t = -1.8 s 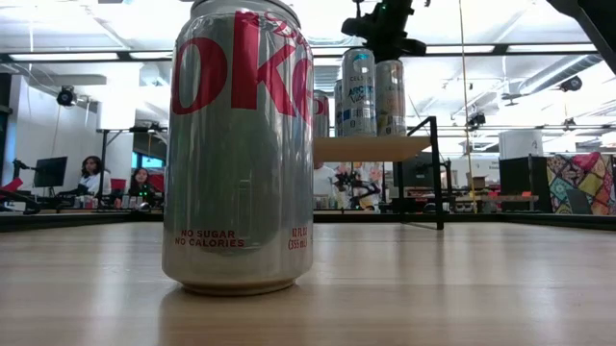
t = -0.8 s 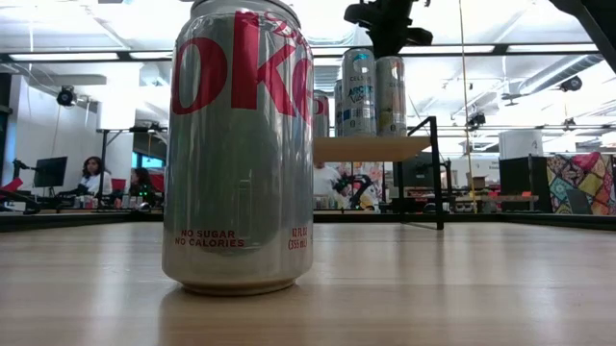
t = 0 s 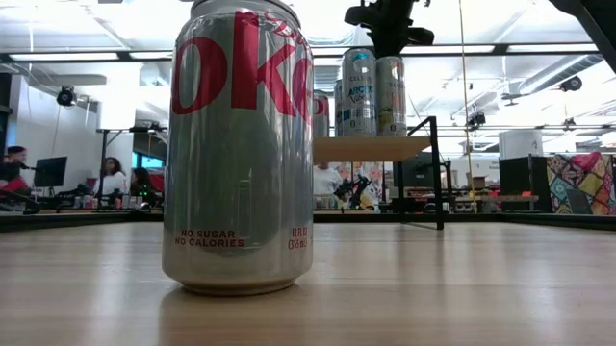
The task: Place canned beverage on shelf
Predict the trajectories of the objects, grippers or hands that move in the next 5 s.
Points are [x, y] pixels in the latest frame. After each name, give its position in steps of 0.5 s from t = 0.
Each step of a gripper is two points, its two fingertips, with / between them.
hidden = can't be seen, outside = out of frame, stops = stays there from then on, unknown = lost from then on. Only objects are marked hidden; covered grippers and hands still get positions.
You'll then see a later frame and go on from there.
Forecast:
robot's right gripper: [379, 74]/[379, 74] [386, 79]/[386, 79] [387, 72]/[387, 72] [401, 61]/[401, 61] [407, 57]/[407, 57] [398, 68]/[398, 68] [401, 68]/[401, 68] [397, 69]/[397, 69] [388, 72]/[388, 72] [384, 77]/[384, 77] [389, 70]/[389, 70]

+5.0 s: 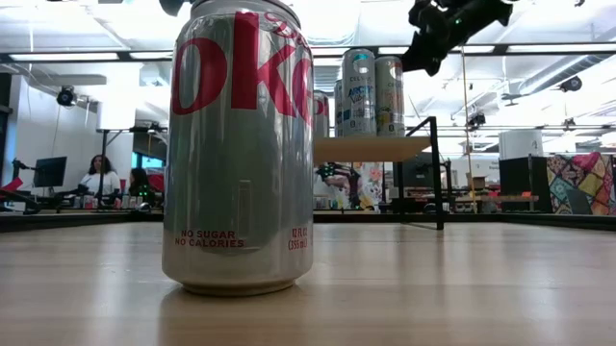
robot's right gripper: [389, 70]/[389, 70] [394, 60]/[394, 60] [388, 74]/[388, 74] [396, 64]/[396, 65] [402, 53]/[402, 53] [370, 26]/[370, 26] [338, 41]/[338, 41] [339, 65]/[339, 65] [334, 72]/[334, 72] [341, 79]/[341, 79] [344, 80]/[344, 80]

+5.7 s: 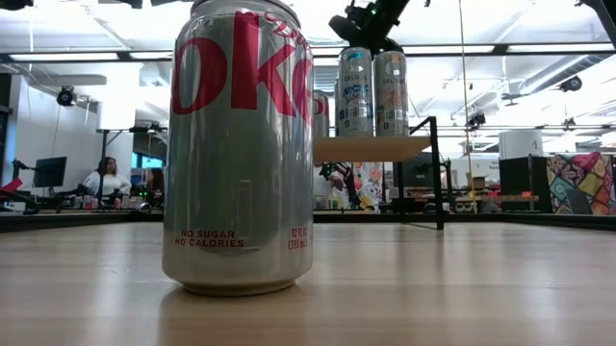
robot's right gripper: [347, 72]/[347, 72] [356, 82]/[356, 82] [356, 84]/[356, 84] [344, 83]/[344, 83] [339, 88]/[339, 88] [340, 84]/[340, 84] [340, 76]/[340, 76] [357, 87]/[357, 87] [354, 85]/[354, 85] [341, 67]/[341, 67] [344, 73]/[344, 73]

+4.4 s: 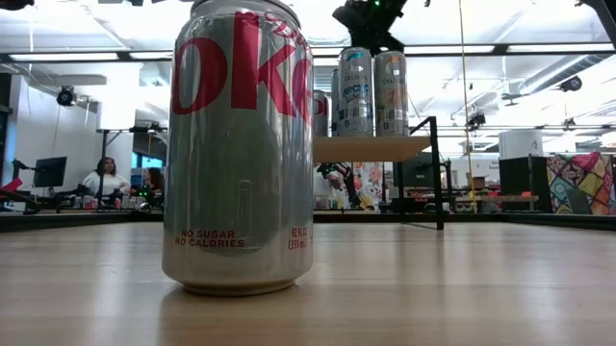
robot's right gripper: [348, 70]/[348, 70] [341, 71]/[341, 71] [344, 70]/[344, 70] [341, 61]/[341, 61] [338, 59]/[338, 59] [340, 67]/[340, 67] [332, 60]/[332, 60] [326, 56]/[326, 56] [323, 53]/[323, 53] [323, 66]/[323, 66] [337, 78]/[337, 78]

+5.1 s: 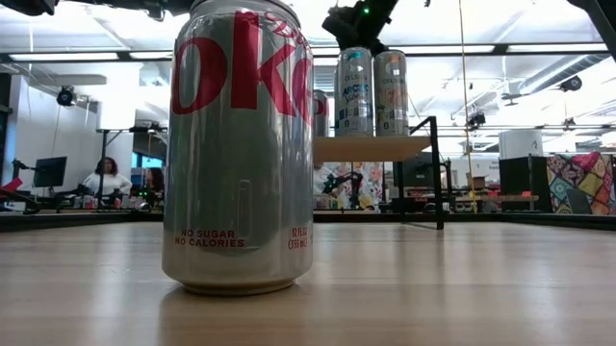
robot's left gripper: outside [215, 1]/[215, 1] [208, 10]/[208, 10] outside outside [312, 46]/[312, 46] [315, 65]/[315, 65] [314, 79]/[314, 79] [315, 81]/[315, 81] [316, 85]/[316, 85] [315, 74]/[315, 74]
robot's right gripper: [338, 79]/[338, 79] [330, 59]/[330, 59] [313, 60]/[313, 60] [335, 51]/[335, 51] [352, 49]/[352, 49] [360, 37]/[360, 37] [360, 38]/[360, 38] [360, 38]/[360, 38] [360, 39]/[360, 39] [361, 40]/[361, 40] [357, 46]/[357, 46]

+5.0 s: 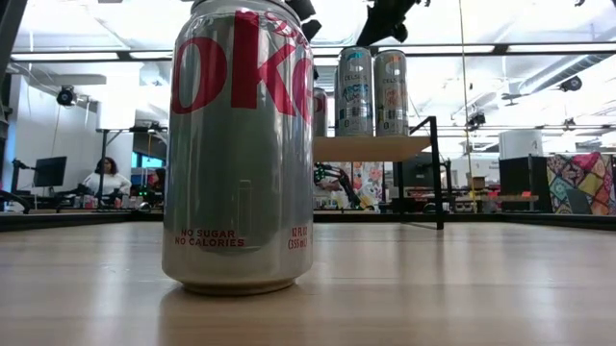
robot's left gripper: [315, 74]/[315, 74] [307, 50]/[307, 50] [311, 48]/[311, 48] [311, 69]/[311, 69] [313, 76]/[313, 76] [315, 80]/[315, 80] [313, 67]/[313, 67] [315, 84]/[315, 84] [316, 70]/[316, 70] [307, 37]/[307, 37] [261, 7]/[261, 7]
robot's right gripper: [357, 46]/[357, 46] [345, 56]/[345, 56] [342, 44]/[342, 44] [350, 37]/[350, 37] [350, 37]/[350, 37] [349, 37]/[349, 37] [350, 39]/[350, 39] [351, 39]/[351, 39] [351, 39]/[351, 40] [338, 29]/[338, 29] [309, 43]/[309, 43]

